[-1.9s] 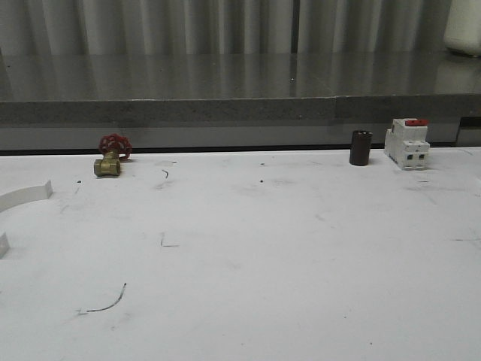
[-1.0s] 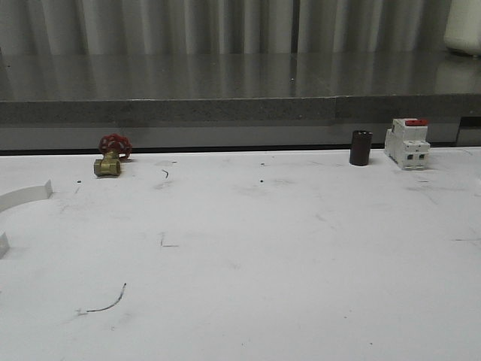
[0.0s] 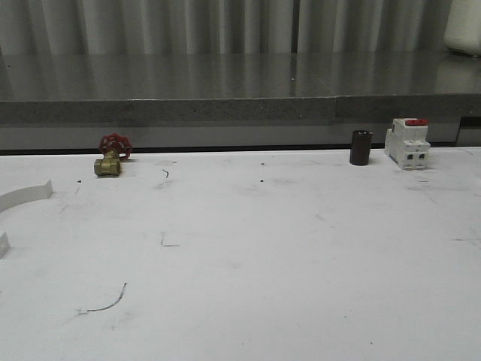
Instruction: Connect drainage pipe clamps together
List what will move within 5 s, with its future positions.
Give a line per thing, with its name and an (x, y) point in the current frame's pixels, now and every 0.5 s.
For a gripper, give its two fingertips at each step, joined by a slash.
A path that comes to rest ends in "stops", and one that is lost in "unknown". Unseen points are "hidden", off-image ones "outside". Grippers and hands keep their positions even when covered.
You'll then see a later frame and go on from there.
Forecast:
white half-ring pipe clamp: (8, 215) (8, 215) (8, 215) (8, 215) (8, 215) (8, 215) (8, 215) (8, 213) (18, 206) (81, 188) (164, 203)
robot's left gripper: outside outside outside outside outside outside outside outside outside (56, 170)/(73, 168) (161, 187)/(178, 183)

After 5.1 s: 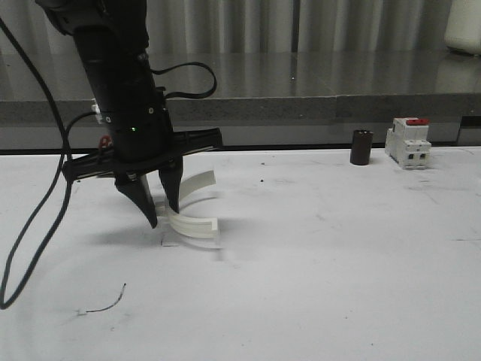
white half-ring pipe clamp: (186, 207) (187, 219) stops
robot's left gripper: (162, 197)/(178, 192) (159, 206)/(182, 201) (147, 159)/(195, 155) (84, 26)/(102, 26) outside outside outside stops

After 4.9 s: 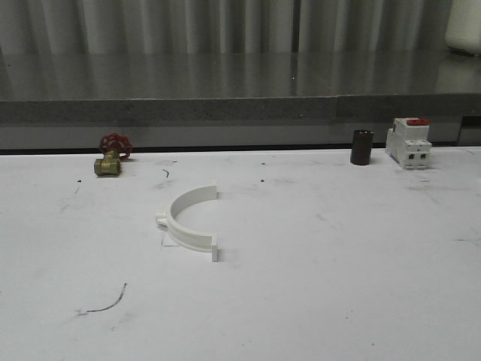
white half-ring pipe clamp: hidden hidden hidden hidden (412, 172) (290, 191) (265, 214) (252, 214) (246, 213) stops
robot's right gripper: outside outside outside outside (430, 175)/(451, 175) (307, 191)/(325, 191) (280, 212)/(298, 213) (268, 213)/(285, 214) (261, 214)/(278, 216) stops

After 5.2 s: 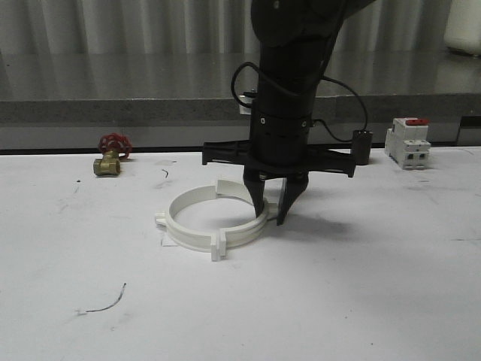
robot's right gripper: (262, 217)/(280, 219) (264, 218)/(282, 220) (264, 218)/(282, 220) (263, 219)/(280, 221) (251, 217)/(281, 221) (250, 209)/(281, 215) (264, 163)/(287, 165) (343, 132)/(343, 132) outside outside outside

